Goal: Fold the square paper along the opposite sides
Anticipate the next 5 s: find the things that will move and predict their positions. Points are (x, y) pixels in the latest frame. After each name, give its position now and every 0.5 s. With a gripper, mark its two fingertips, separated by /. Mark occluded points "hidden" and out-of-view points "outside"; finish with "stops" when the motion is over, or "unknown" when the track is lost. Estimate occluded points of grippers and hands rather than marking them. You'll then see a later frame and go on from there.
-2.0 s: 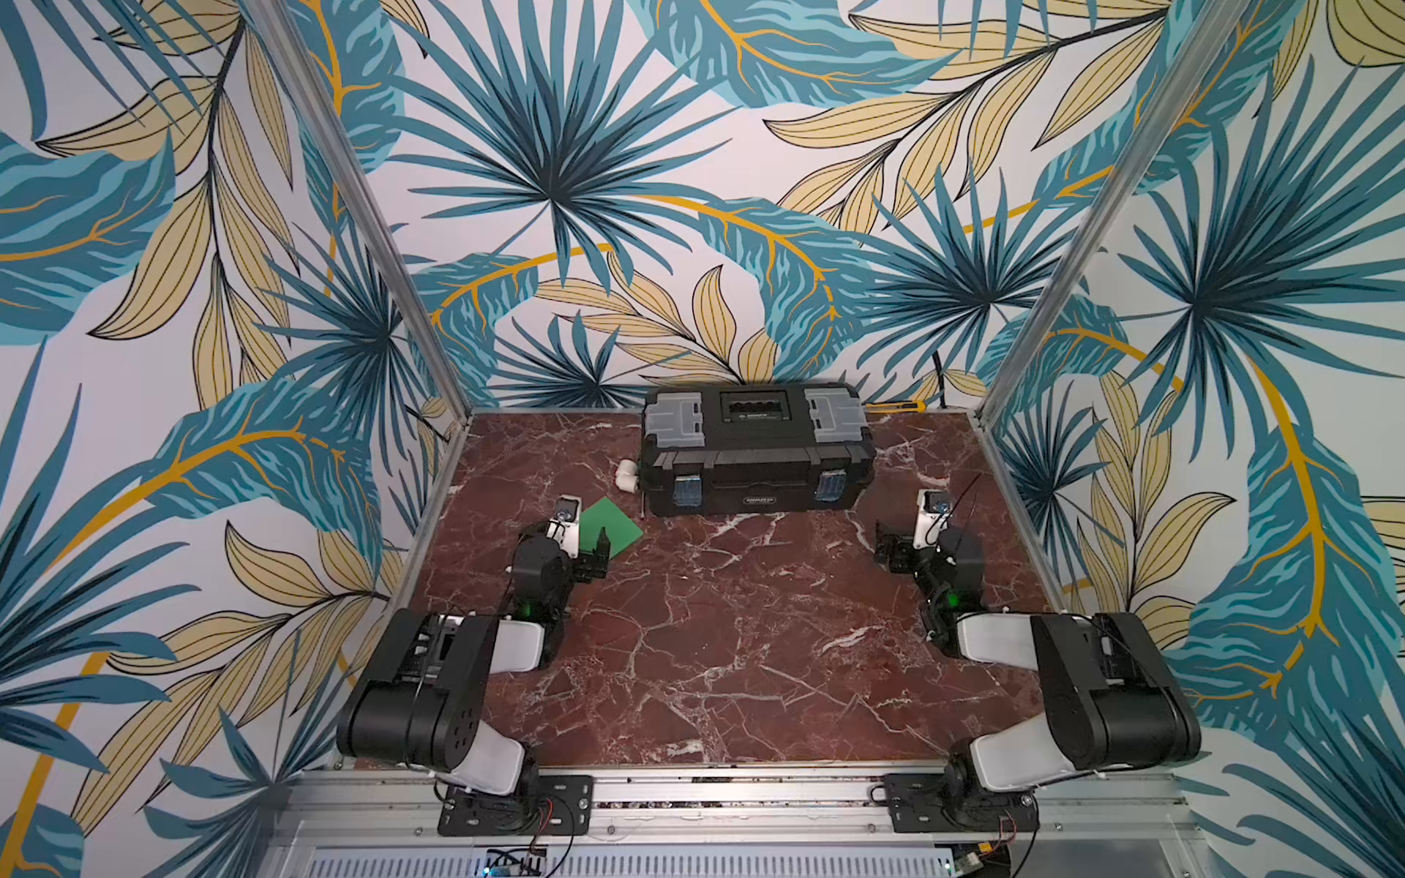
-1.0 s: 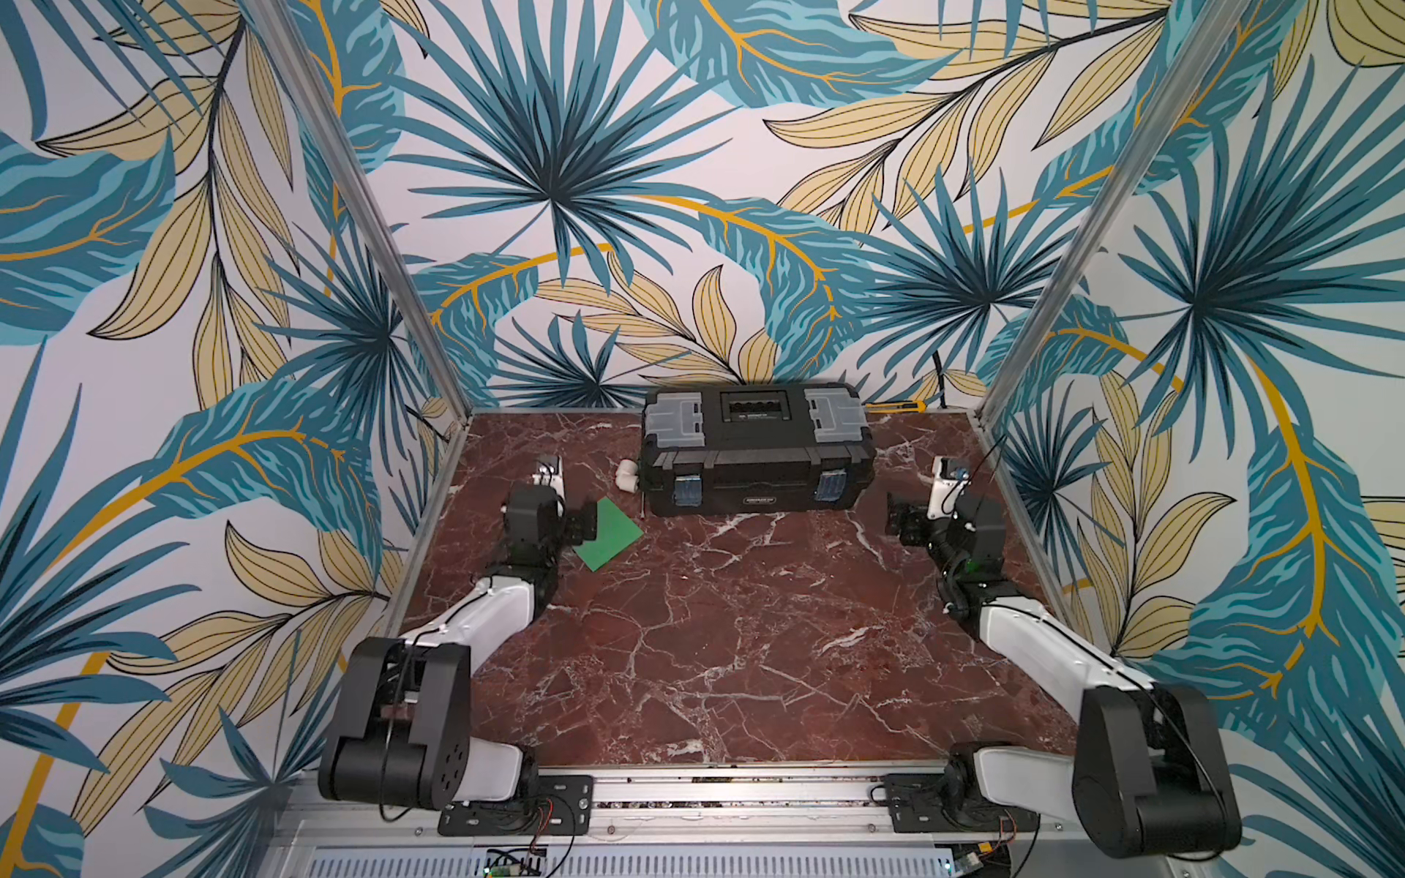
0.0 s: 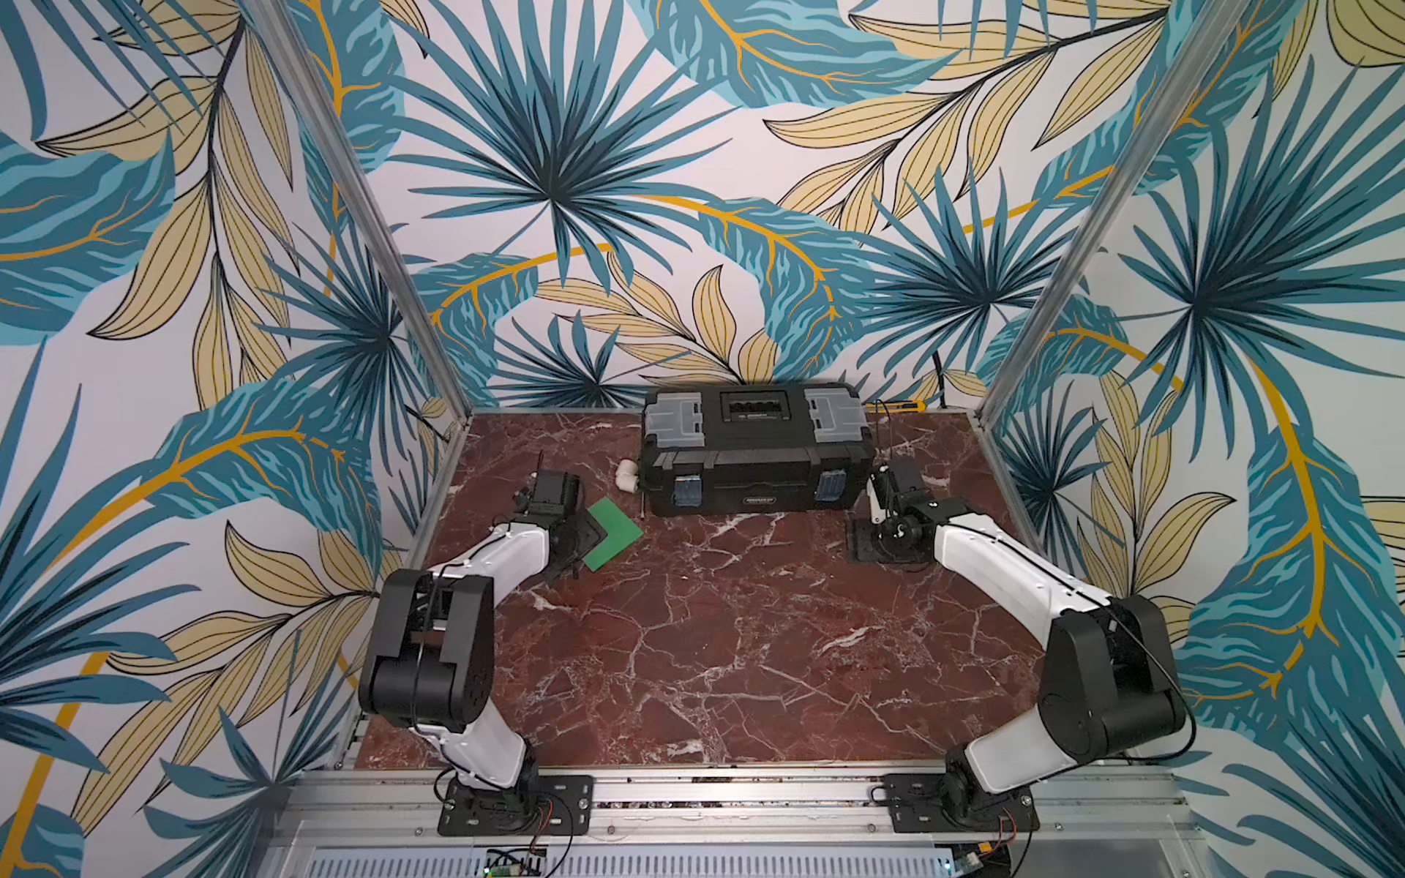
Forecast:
green square paper: (604, 533) (604, 533) (607, 532) (608, 529) (592, 504) (664, 498) (749, 485) (767, 476) (770, 476) stops
robot's left gripper: (556, 563)/(590, 533) (558, 555)/(586, 531) (566, 538)/(581, 525) (573, 533)/(573, 533) (568, 490)/(569, 489) (635, 476)/(637, 476) (717, 463)/(717, 464) (732, 457)/(732, 458) (719, 454)/(720, 455) (727, 453)/(728, 453) (733, 455)/(733, 455)
robot's right gripper: (849, 547)/(889, 548) (849, 551)/(883, 551) (850, 551)/(881, 551) (851, 553)/(880, 553) (840, 535)/(871, 535) (800, 510)/(812, 494) (801, 505)/(803, 483) (807, 510)/(808, 482) (809, 511)/(816, 471) (811, 514)/(812, 481) (810, 495)/(811, 480)

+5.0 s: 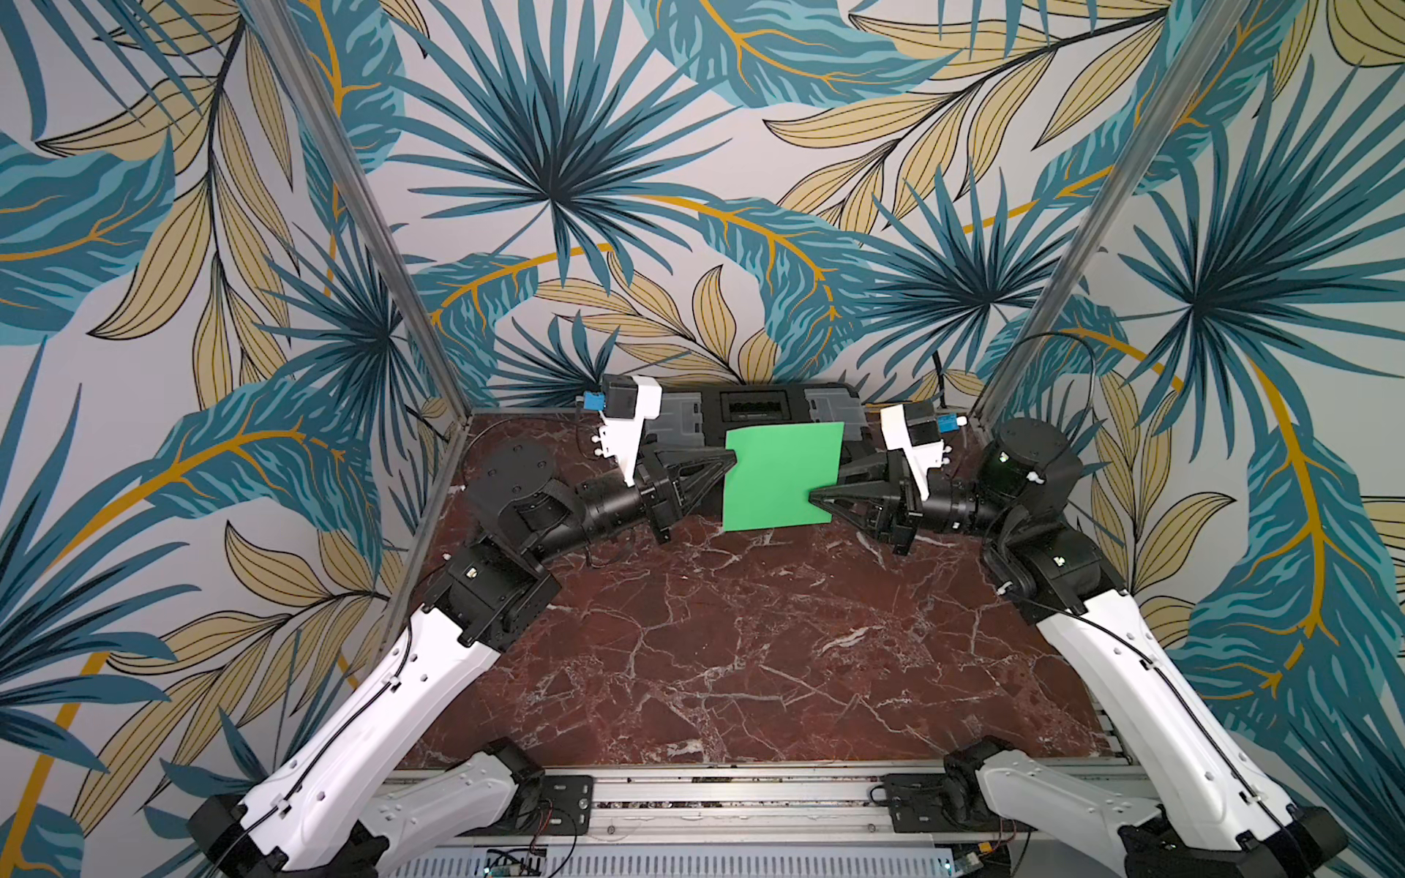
robot's left gripper: (733, 455)/(733, 455) (731, 452)/(742, 465) (745, 454)/(765, 487) (744, 459)/(756, 486) (747, 469)/(753, 483) (748, 472)/(751, 480) (749, 474)/(750, 476) (744, 478)/(744, 480) (754, 471)/(754, 472) (757, 454)/(757, 456) (757, 447)/(758, 449)
robot's right gripper: (810, 493)/(811, 480) (812, 475)/(812, 475) (812, 478)/(812, 478) (817, 490)/(817, 490) (816, 502)/(816, 502) (816, 502)/(816, 502) (816, 509)/(816, 495) (857, 479)/(867, 447) (845, 469)/(851, 441) (829, 489)/(830, 458) (815, 505)/(814, 471)

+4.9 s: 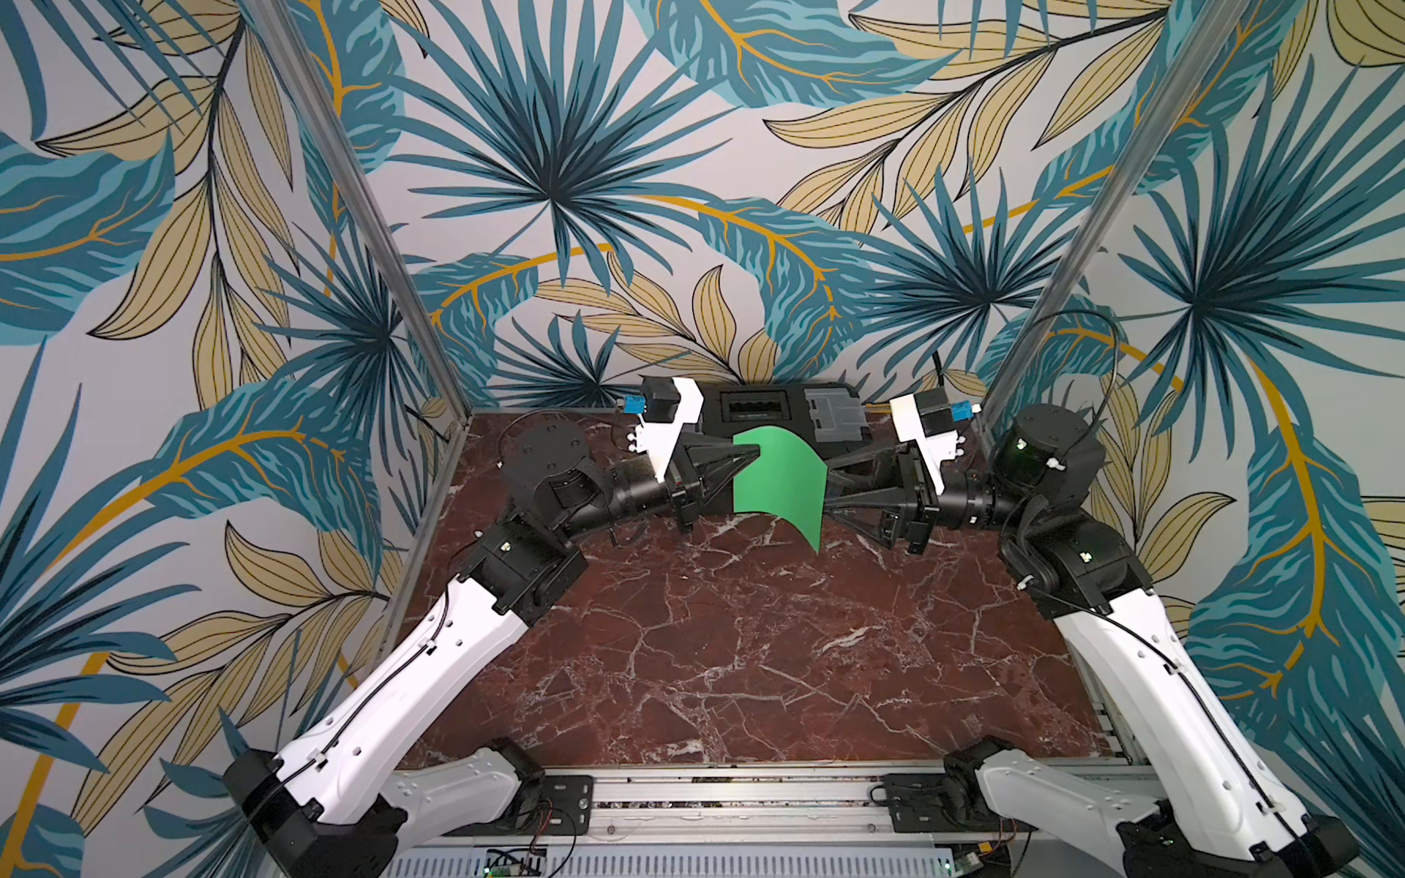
robot's right gripper: (818, 503)/(817, 470) (796, 507)/(795, 471) (785, 503)/(783, 466) (773, 495)/(773, 468) (773, 484)/(773, 460) stops

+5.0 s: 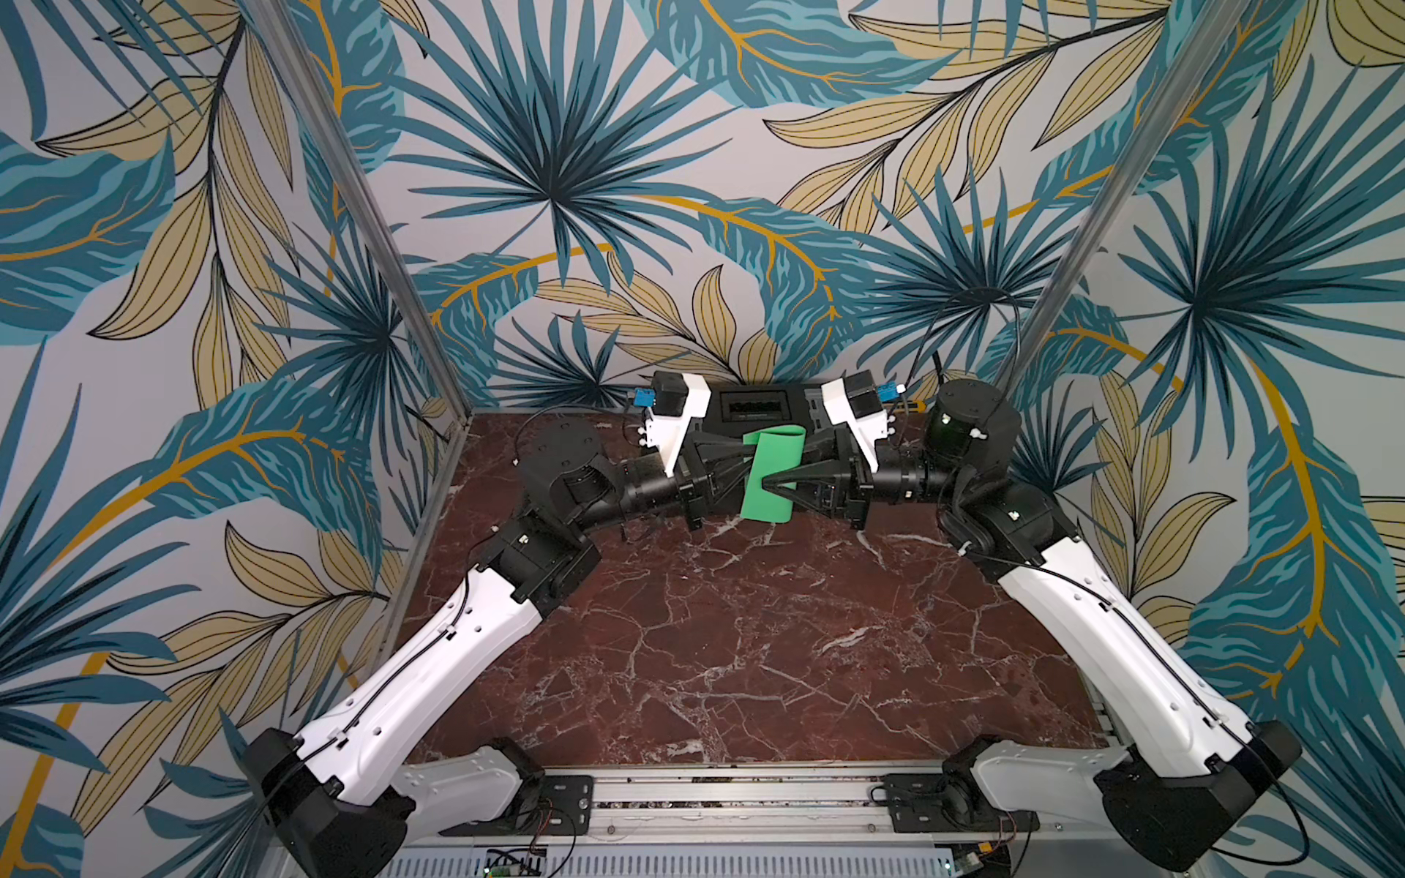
robot's left gripper: (767, 449)/(768, 450) (767, 453)/(767, 454) (766, 453)/(767, 454) (766, 453)/(767, 454) (766, 453)/(767, 454) (754, 436)/(772, 463) (648, 383)/(707, 448) (715, 447)/(753, 498) (743, 463)/(766, 524) (755, 479)/(768, 518) (757, 484)/(766, 509)

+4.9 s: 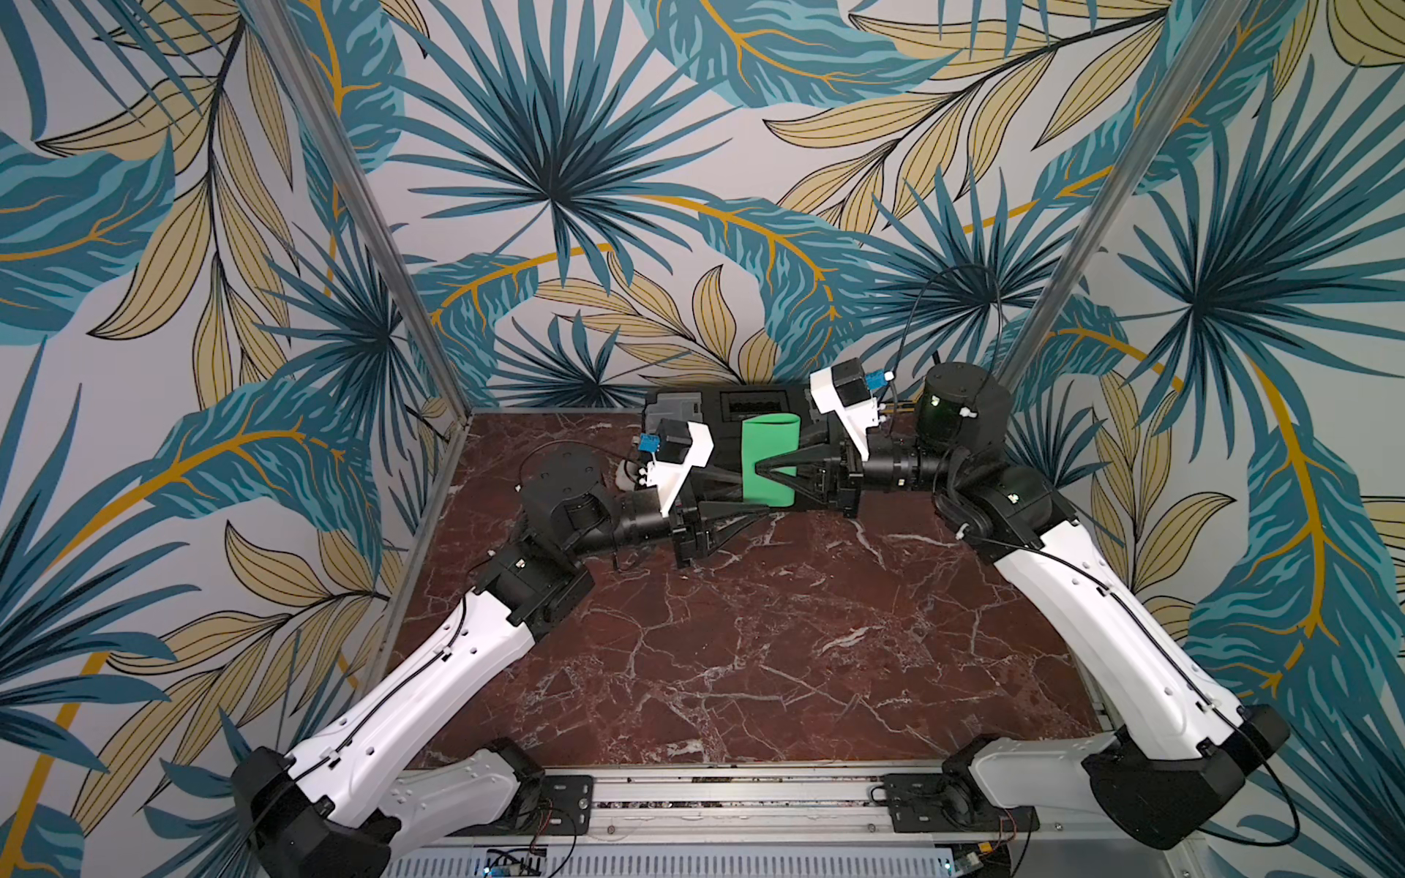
robot's right gripper: (756, 466)/(756, 457) (754, 466)/(754, 458) (754, 467)/(754, 457) (760, 481)/(761, 462) (771, 503)/(770, 478) (771, 495)/(771, 488) (774, 508)/(771, 480) (776, 490)/(775, 483) (778, 490)/(777, 474) (782, 484)/(780, 465) (783, 467)/(783, 461)

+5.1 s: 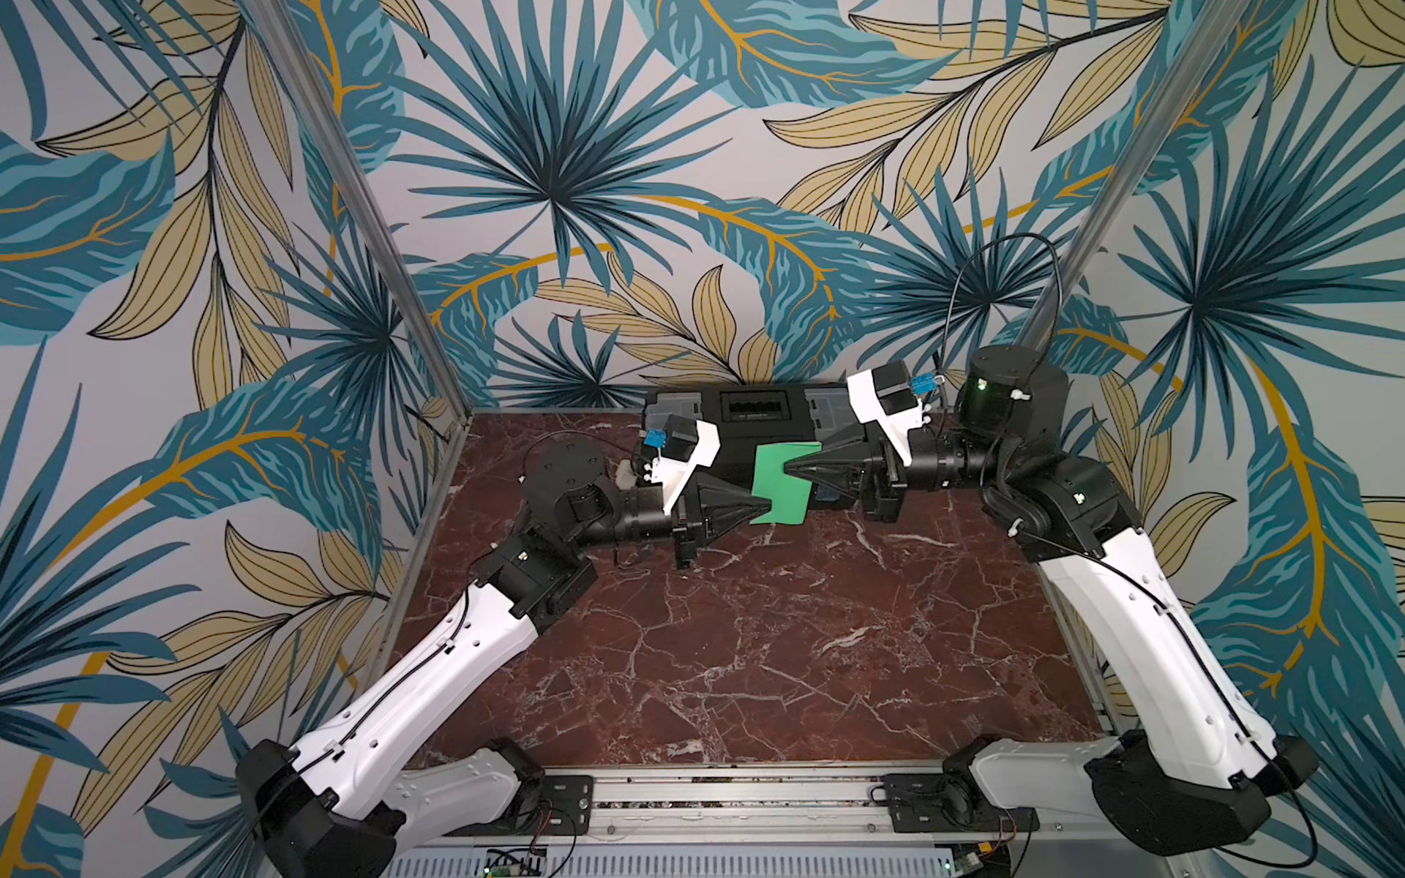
green square paper: (784, 483) (784, 483) (784, 483) (775, 475) (773, 470) (772, 474) (759, 502) (730, 612) (724, 639) stops
robot's left gripper: (769, 502)/(769, 504) (769, 503)/(769, 505) (768, 503)/(769, 504) (761, 495)/(762, 497) (759, 488)/(759, 489) (757, 486)/(757, 487) (749, 522)/(750, 523) (717, 635)/(720, 635) (705, 654)/(728, 651) (623, 644)/(682, 647) (525, 513)/(589, 510)
robot's right gripper: (784, 463)/(784, 463) (786, 461)/(786, 460) (786, 470)/(786, 449) (782, 487)/(782, 484) (778, 502)/(777, 495) (776, 502)/(776, 502) (816, 543)/(859, 504) (851, 538)/(911, 525) (853, 541)/(913, 530) (866, 536)/(928, 530) (885, 555)/(941, 558)

